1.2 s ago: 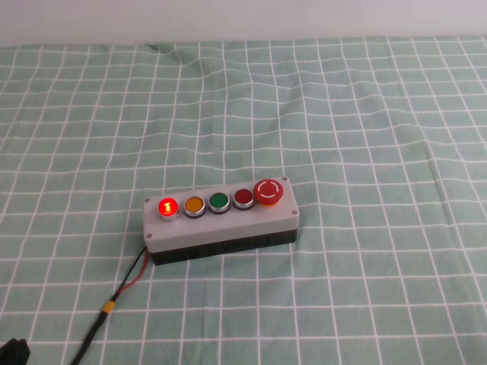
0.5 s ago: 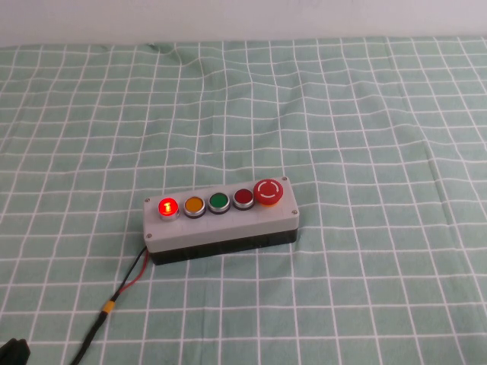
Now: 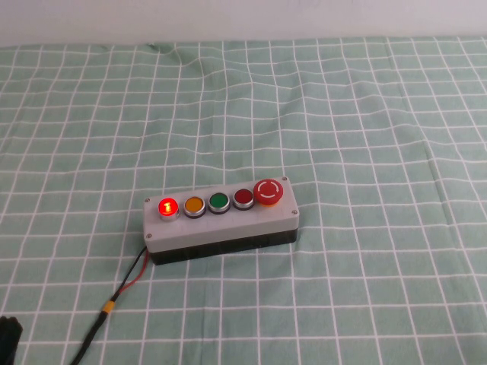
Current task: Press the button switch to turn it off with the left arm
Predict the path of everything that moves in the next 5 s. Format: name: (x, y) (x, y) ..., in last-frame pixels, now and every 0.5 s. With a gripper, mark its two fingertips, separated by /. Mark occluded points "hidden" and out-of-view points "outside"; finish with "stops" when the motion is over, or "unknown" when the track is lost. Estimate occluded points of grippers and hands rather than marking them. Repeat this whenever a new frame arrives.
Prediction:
robot's left gripper: (14, 331)/(14, 331) outside outside outside outside outside (76, 121)/(76, 121) (153, 180)/(153, 180) (167, 199)/(167, 199) (171, 201)/(171, 201) (159, 187)/(159, 187)

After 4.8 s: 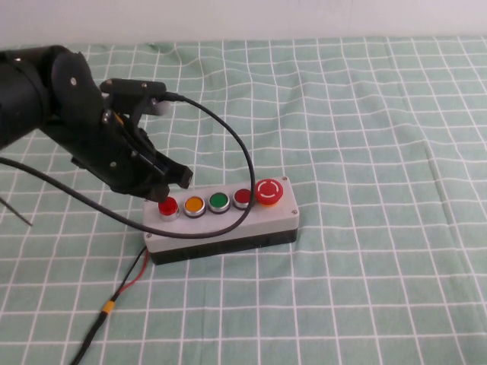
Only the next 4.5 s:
robot's left gripper: (163, 195)/(163, 195) (154, 185)/(154, 185) (67, 148)/(67, 148) outside outside outside outside (14, 351)/(14, 351) stops

